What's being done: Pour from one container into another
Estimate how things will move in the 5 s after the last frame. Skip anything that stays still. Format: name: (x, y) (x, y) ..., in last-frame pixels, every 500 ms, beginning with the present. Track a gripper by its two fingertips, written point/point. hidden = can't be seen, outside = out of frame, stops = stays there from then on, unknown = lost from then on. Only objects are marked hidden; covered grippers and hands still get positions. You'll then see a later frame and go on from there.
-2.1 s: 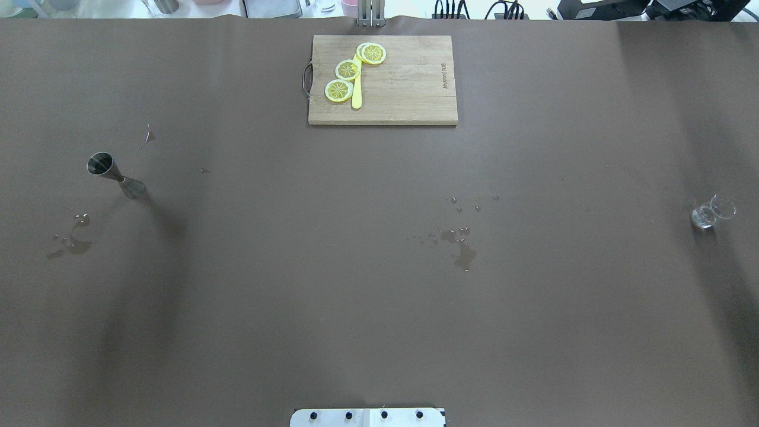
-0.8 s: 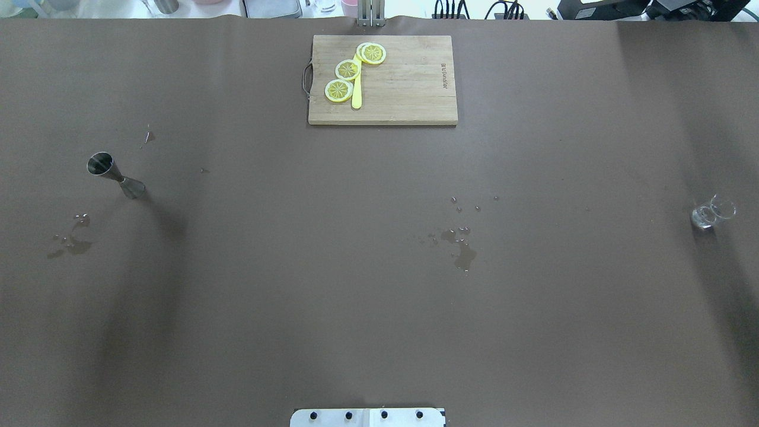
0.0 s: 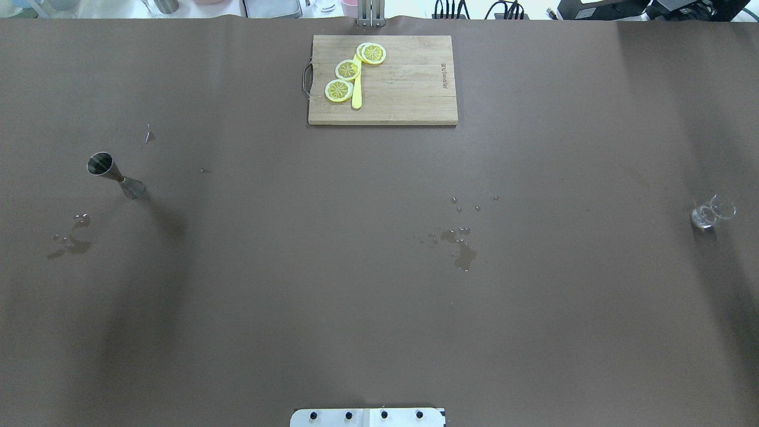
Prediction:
robot's left gripper: outside outside outside outside outside outside outside/(9, 62) outside/(28, 59) (3, 92)/(60, 84) (37, 130)/(92, 122) (67, 176)/(116, 166)

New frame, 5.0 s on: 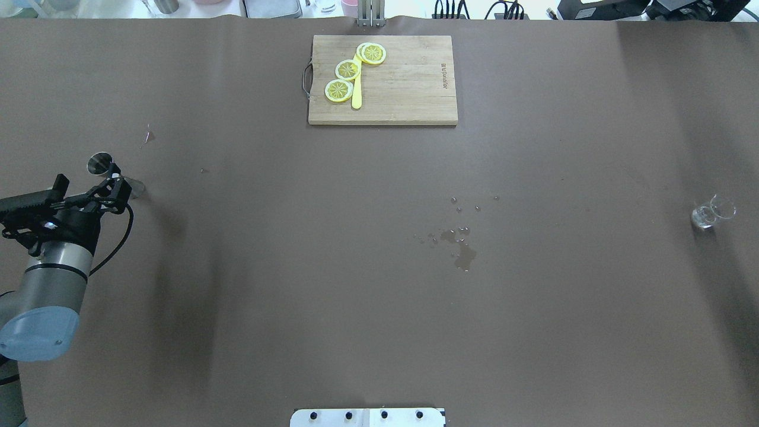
robot's left gripper: (67, 174)/(116, 165) (71, 185)/(117, 175) (81, 184)/(127, 174) (91, 172)/(135, 161) (98, 166)/(139, 156) (103, 165)/(135, 157) (104, 165)/(134, 157) (108, 164)/(134, 157) (110, 163)/(131, 158) (113, 165)/(130, 161) (118, 166)/(128, 164)
robot's right gripper: outside outside outside outside outside outside (726, 181)/outside (711, 191)/(749, 178) (729, 204)/outside (730, 207)/outside (720, 218)/outside

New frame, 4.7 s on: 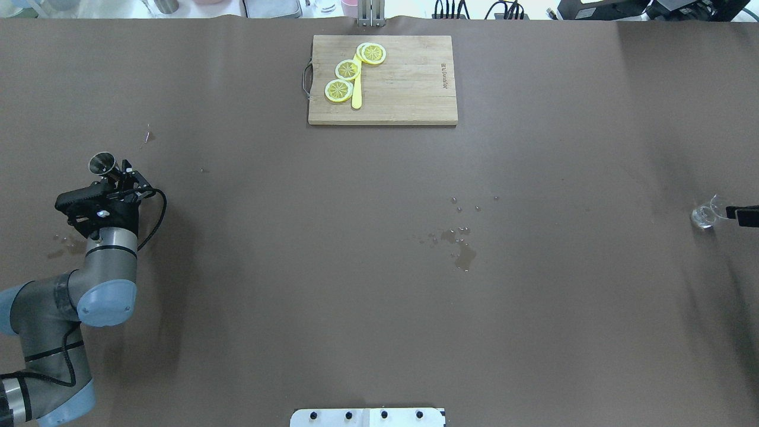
steel jigger: (119, 176) (119, 171) (127, 164) (137, 157) (152, 155) (189, 152) (236, 150) (282, 149) (320, 153) (352, 159) (380, 165)
robot's left gripper: (115, 166)/(129, 162) (120, 165)/(129, 163) (127, 158)/(137, 156) (139, 150)/(149, 149) (157, 146)/(168, 146) (191, 146)/(201, 148) (236, 143)/(246, 147) (284, 142)/(293, 147) (325, 148)/(333, 154) (355, 154)/(361, 161) (388, 161)/(394, 169)
robot's right gripper: (728, 211)/outside (716, 222)/outside (723, 229)/outside (728, 230)/outside (712, 230)/(755, 223) (702, 230)/(744, 223) (692, 227)/(732, 220) (693, 223)/(734, 215) (692, 218)/(732, 210) (688, 213)/(727, 205) (684, 212)/(720, 205)

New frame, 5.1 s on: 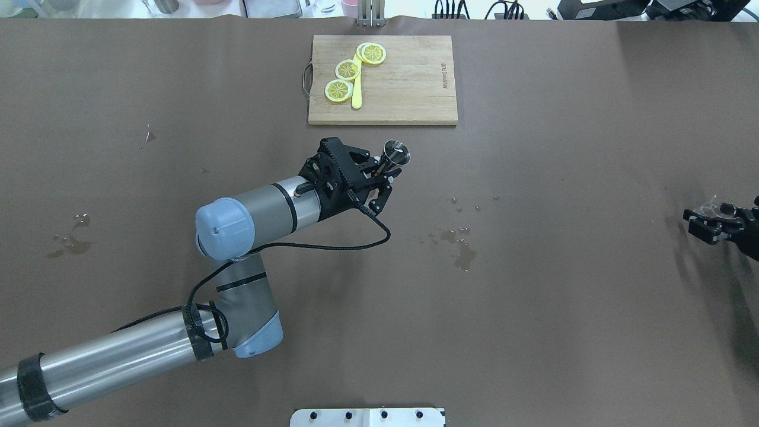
steel jigger: (387, 166) (411, 169) (421, 170) (429, 171) (429, 170) (431, 172) (431, 173) (432, 178) (431, 185) (433, 189) (434, 191)
small glass measuring cup: (713, 213) (711, 213) (703, 211) (694, 209) (665, 186) (620, 155) (574, 152) (532, 149) (504, 152) (487, 159) (482, 166)
robot's left gripper: (394, 162)/(399, 171) (418, 167)/(423, 176) (431, 169)/(435, 178) (436, 168)/(440, 177) (437, 167)/(441, 177) (437, 170)/(441, 179) (438, 172)/(441, 181) (439, 176)/(443, 185) (437, 183)/(440, 192) (439, 188)/(442, 197) (441, 190)/(444, 199)
robot's right gripper: (684, 212)/(720, 205) (690, 211)/(712, 206) (689, 212)/(710, 207) (673, 211)/(694, 202) (643, 184)/(664, 174) (599, 163)/(618, 151) (552, 160)/(570, 146) (519, 167)/(534, 150) (493, 174)/(508, 156) (477, 186)/(489, 167) (476, 195)/(487, 175)

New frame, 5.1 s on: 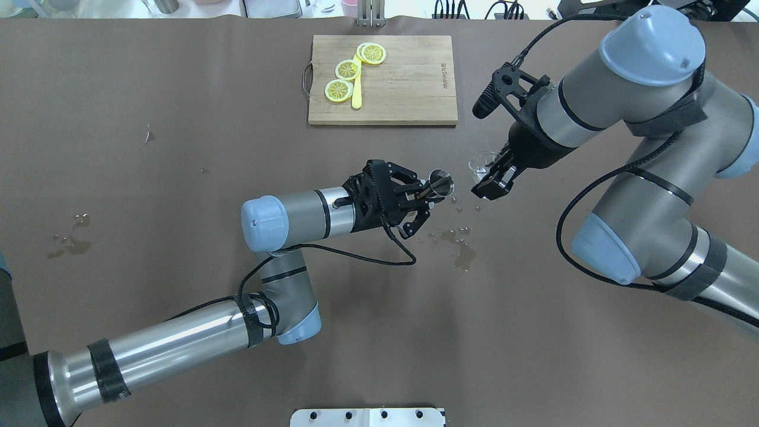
small glass measuring cup: (482, 167) (474, 177) (468, 185) (465, 191) (462, 192) (459, 193) (457, 192) (453, 191) stops
robot's right gripper: (476, 195)/(486, 175) (472, 200)/(480, 178) (469, 210)/(475, 187) (470, 217)/(474, 193) stops

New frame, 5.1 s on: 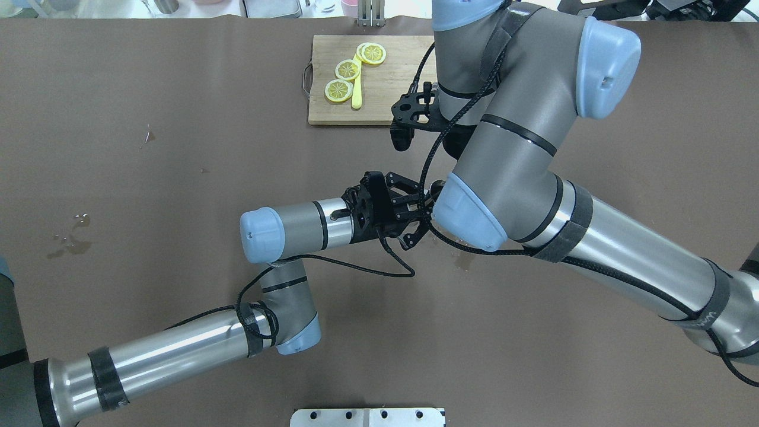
steel jigger: (435, 202) (435, 202) (435, 201) (437, 198) (427, 193) (391, 181) (360, 171) (304, 150) (261, 138) (221, 126) (178, 113)
small glass measuring cup: (451, 190) (459, 192) (479, 190) (520, 178) (559, 164) (611, 153) (626, 163) (635, 175) (637, 181) (641, 188) (646, 197)
robot's left gripper: (444, 199)/(447, 208) (444, 200)/(447, 209) (444, 200)/(447, 210) (448, 194)/(451, 204) (431, 184)/(435, 194) (401, 178)/(405, 188) (369, 161)/(373, 170) (326, 147)/(332, 156) (272, 129)/(280, 136) (220, 108)/(230, 112) (184, 102)/(195, 105)
robot's right gripper: (469, 215)/(472, 193) (477, 217)/(479, 194) (487, 214)/(488, 189) (529, 199)/(536, 176) (570, 174)/(583, 155) (599, 174)/(614, 157) (609, 177)/(623, 162) (615, 186)/(628, 171) (617, 193)/(630, 178) (622, 199)/(634, 185) (629, 205)/(640, 190)

